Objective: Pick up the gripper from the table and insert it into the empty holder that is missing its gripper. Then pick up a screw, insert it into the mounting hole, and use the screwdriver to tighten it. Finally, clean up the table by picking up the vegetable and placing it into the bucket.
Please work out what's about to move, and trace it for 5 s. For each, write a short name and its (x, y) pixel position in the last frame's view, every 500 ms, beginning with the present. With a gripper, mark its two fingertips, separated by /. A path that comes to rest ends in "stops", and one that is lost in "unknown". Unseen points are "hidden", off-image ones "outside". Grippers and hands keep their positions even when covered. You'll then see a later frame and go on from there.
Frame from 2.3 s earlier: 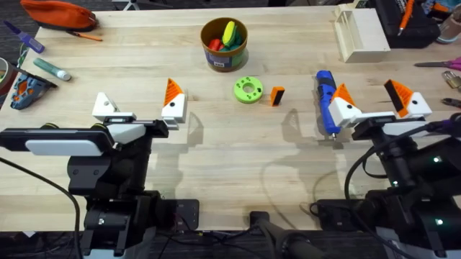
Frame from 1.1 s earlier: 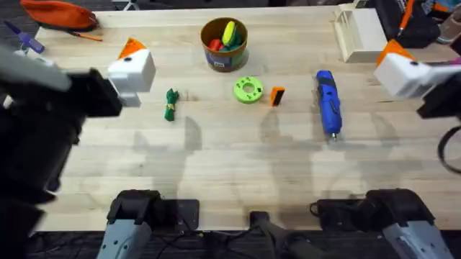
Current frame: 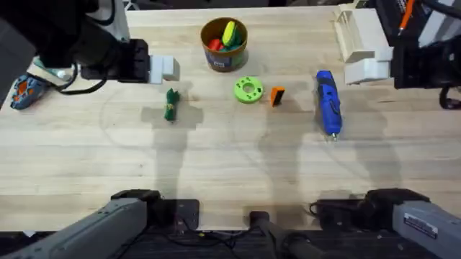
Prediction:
robot's left gripper: (128, 76)/(169, 76) (154, 96)/(185, 96) (155, 103)/(185, 103) (167, 104)/(174, 104) (170, 104)/(170, 104) (160, 79)/(160, 79) (142, 69)/(150, 69) (123, 67)/(166, 68) (119, 59)/(165, 60) (125, 63)/(173, 66) (103, 6)/(161, 10)

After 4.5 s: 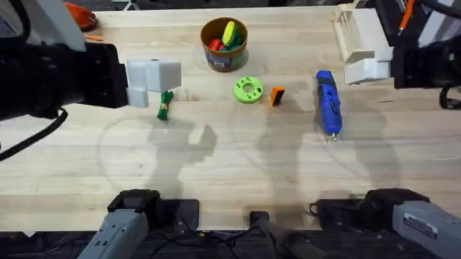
robot's left gripper: (125, 63)/(173, 66) (103, 6)/(161, 10) outside (119, 34)/(173, 46) (127, 57)/(176, 66) (142, 64)/(186, 76) (180, 87)/(214, 105) (215, 108)/(238, 142) (222, 115)/(241, 153) stops

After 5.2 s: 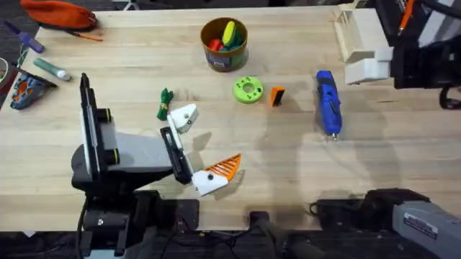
robot's right gripper: (351, 78)/(395, 76) (351, 78)/(395, 76) (352, 82)/(395, 84) (306, 71)/(348, 76) (272, 80)/(311, 81) (276, 88)/(313, 87) (270, 89)/(306, 87) (269, 87)/(305, 85) (266, 93)/(300, 90) (267, 91)/(293, 90) (271, 95)/(285, 93)

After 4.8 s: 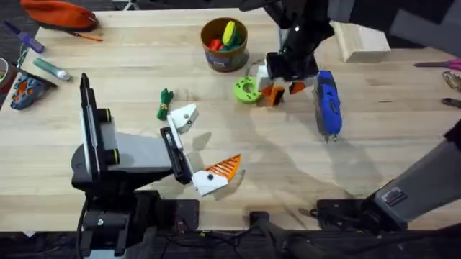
orange gripper fingertip with black pad: (277, 96) (277, 96) (273, 88) (266, 67) (258, 47) (249, 74) (241, 101) (240, 104) (239, 107) (234, 110) (228, 114)
robot's right gripper: (269, 92)/(288, 91) (273, 95)/(283, 94) (277, 93)/(277, 93) (278, 85)/(278, 85) (264, 50)/(264, 50) (252, 86)/(252, 86) (251, 103)/(251, 103) (248, 103)/(248, 103) (250, 108)/(250, 108) (247, 115)/(247, 115) (239, 115)/(239, 115)

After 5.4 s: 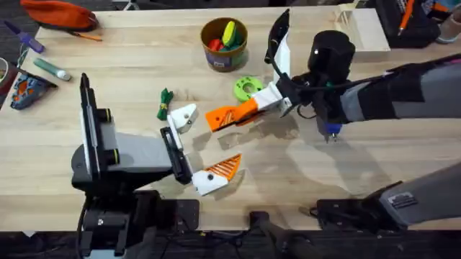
orange gripper fingertip with black pad: (223, 117) (220, 116) (217, 115) (216, 116) (215, 116) (214, 116) (213, 117) (210, 117) (210, 115) (208, 114) (206, 116)
robot's right gripper: (234, 117)/(234, 117) (232, 114)/(232, 114) (229, 114)/(229, 114) (227, 115)/(227, 115) (225, 115)/(225, 115) (224, 116)/(224, 116) (224, 116)/(224, 116) (221, 116)/(221, 116) (221, 114)/(221, 114) (218, 114)/(218, 114) (216, 116)/(216, 116)

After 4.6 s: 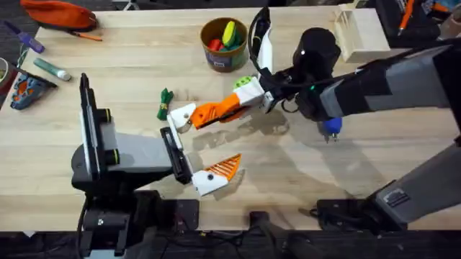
orange gripper fingertip with black pad: (208, 114) (205, 117) (199, 117) (196, 117) (195, 118) (195, 117) (197, 114) (194, 115) stops
robot's right gripper: (218, 114)/(218, 114) (215, 116)/(215, 116) (211, 116)/(211, 116) (208, 116)/(208, 116) (205, 120)/(205, 120) (206, 117)/(206, 117) (208, 113)/(208, 113) (205, 113)/(205, 113) (200, 112)/(200, 112) stops

